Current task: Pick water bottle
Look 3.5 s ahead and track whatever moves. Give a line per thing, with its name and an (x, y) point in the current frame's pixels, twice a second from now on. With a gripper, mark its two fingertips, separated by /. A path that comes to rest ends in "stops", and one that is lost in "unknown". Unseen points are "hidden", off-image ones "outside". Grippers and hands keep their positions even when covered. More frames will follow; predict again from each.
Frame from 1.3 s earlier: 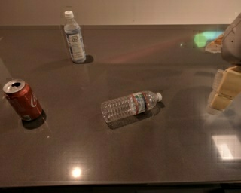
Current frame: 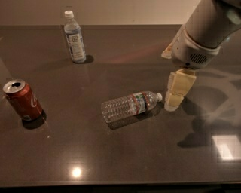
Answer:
clear ribbed water bottle: (130, 106) (130, 106) (130, 106) (131, 105) (131, 104) (133, 97) (137, 80) (142, 62)
robot gripper: (170, 109)/(162, 56) (154, 113)/(146, 63) (143, 121)/(133, 72) (141, 118)/(133, 80) (138, 115)/(133, 88) (138, 107)/(134, 88) (143, 90)/(139, 71) (148, 74)/(144, 54)

